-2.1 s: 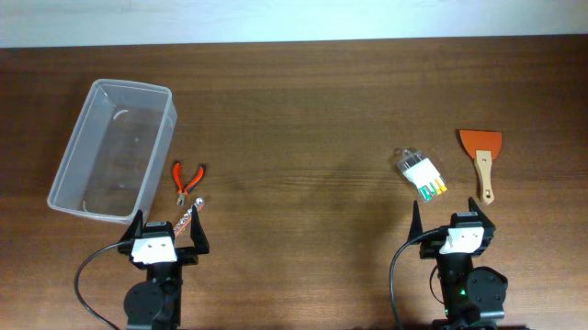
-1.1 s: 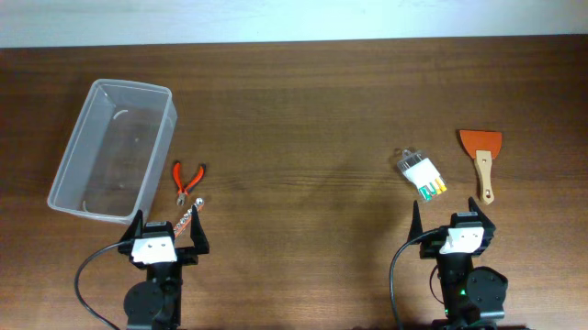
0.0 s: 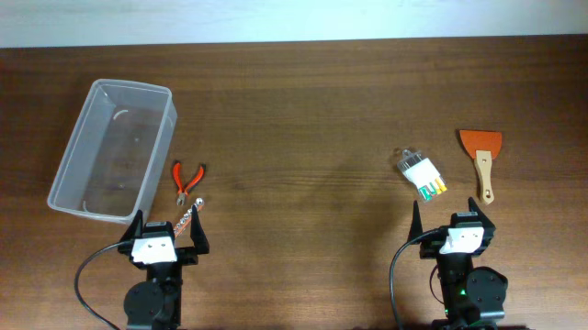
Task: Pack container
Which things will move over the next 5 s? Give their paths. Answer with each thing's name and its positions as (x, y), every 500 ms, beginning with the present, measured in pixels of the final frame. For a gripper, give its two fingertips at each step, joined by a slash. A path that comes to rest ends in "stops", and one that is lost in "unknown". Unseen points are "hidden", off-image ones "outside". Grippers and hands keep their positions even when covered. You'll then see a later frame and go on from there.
clear plastic container: (114, 150) (114, 150) (114, 150) (114, 150) (114, 150) (114, 150) (114, 150) (114, 150) (114, 150) (120, 143) (124, 140)
robot's left gripper: (141, 212)/(191, 207) (141, 212)/(191, 207) (129, 205)/(183, 199) (115, 218)/(163, 194) (78, 230)/(88, 182) (97, 239)/(104, 195) (96, 232)/(101, 200) (92, 226)/(99, 196) (100, 226)/(106, 201) (106, 215)/(108, 207) (110, 209)/(110, 208)
robot's right gripper: (417, 203)/(467, 200) (418, 201)/(467, 201) (417, 195)/(463, 196) (418, 180)/(467, 186) (409, 165)/(457, 172) stops

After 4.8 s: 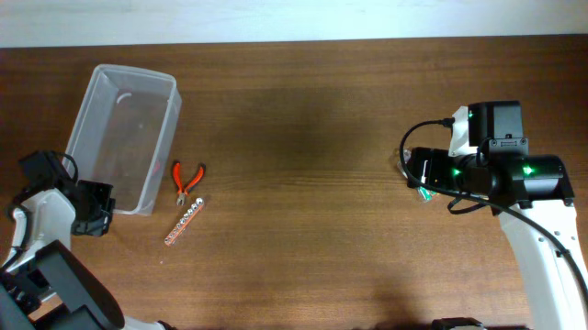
clear plastic container: (123, 139) (140, 119) (229, 130) (306, 172) (305, 178) (305, 182) stops
robot's left gripper: (110, 209)/(110, 209) (106, 187)/(106, 186) (203, 158)/(204, 157) (231, 178)/(232, 178) (233, 185)/(234, 185) (234, 191)/(235, 191) (223, 192)/(237, 193) (222, 192)/(237, 193) (212, 177)/(239, 179) (145, 154)/(195, 146) (62, 189)/(103, 153)
robot's right gripper: (408, 168)/(455, 174) (411, 164)/(460, 170) (458, 154)/(508, 171) (463, 160)/(514, 179) (463, 161)/(514, 179) (463, 163)/(513, 182) (462, 164)/(513, 183) (462, 164)/(513, 183) (462, 164)/(513, 182) (463, 195)/(517, 214) (476, 176)/(534, 182)

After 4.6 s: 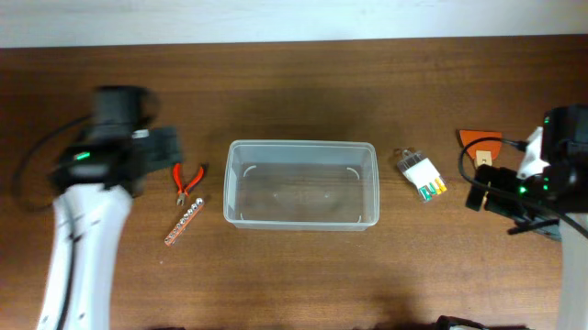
pack of green and yellow screwdrivers: (422, 174) (422, 174) (422, 174) (422, 174) (422, 174) (422, 174) (424, 174) (424, 174) (424, 174) (425, 173) (435, 130)
robot's left gripper: (112, 161)/(162, 144) (62, 188)/(103, 151) (63, 187)/(103, 150) (61, 185)/(102, 148) stops
robot's right gripper: (471, 197)/(528, 218) (471, 165)/(526, 166) (432, 170)/(473, 162) (409, 172)/(445, 158) (406, 178)/(439, 163) (404, 188)/(437, 174) (411, 185)/(434, 175) (412, 184)/(433, 175) (412, 184)/(433, 175) (413, 183)/(433, 176) (419, 138)/(444, 131)

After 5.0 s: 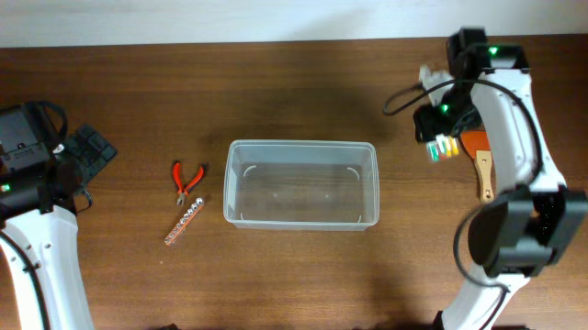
pack of green and yellow screwdrivers: (435, 130) (340, 126) (317, 153) (311, 167) (306, 179) (305, 187) (305, 196) stops
robot's left gripper: (58, 182)/(98, 145) (60, 175)/(108, 147) (92, 157)/(146, 154) stops
robot's right gripper: (419, 138)/(444, 131) (329, 139)/(342, 112) (311, 168)/(320, 146) (315, 191)/(323, 170) (303, 190)/(309, 168) (306, 195)/(312, 173) (305, 202)/(315, 169) (356, 114)/(398, 83) (503, 126)/(558, 129) (466, 176)/(510, 172) (460, 186)/(501, 183)

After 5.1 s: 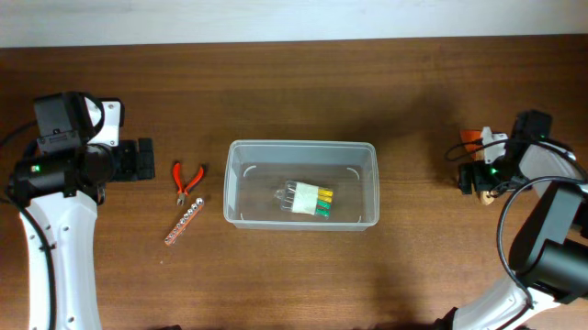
clear plastic container: (301, 185) (301, 185) (301, 185) (301, 185) (298, 187) (292, 190) (287, 193) stops
pack of green and yellow screwdrivers: (305, 199) (305, 199) (305, 199) (305, 199) (303, 200) (297, 204) (292, 208) stops
orange scraper with wooden handle: (482, 162) (482, 162) (482, 162) (482, 162) (426, 149) (375, 138) hidden (407, 115) stops
robot's right gripper: (462, 187)/(503, 185) (474, 187)/(498, 187) (479, 187)/(492, 187) (483, 185)/(485, 185) (478, 161)/(480, 161) (370, 137)/(370, 137) (365, 145)/(365, 144) (387, 130)/(422, 97) (403, 39)/(439, 68) (423, 15)/(439, 58) (427, 60)/(431, 102)

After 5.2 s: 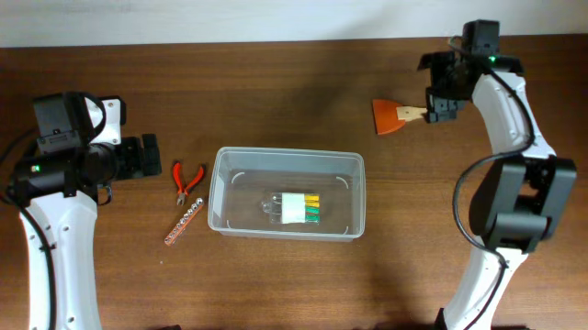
robot's right gripper: (419, 72)/(423, 113) (416, 94)/(420, 132) (431, 67)/(435, 107) (442, 30)/(448, 76) (413, 82)/(423, 119) (411, 88)/(422, 124) (419, 94)/(430, 129) (418, 100)/(428, 134) (418, 103)/(427, 133) (418, 110)/(423, 128) (417, 115)/(420, 124)

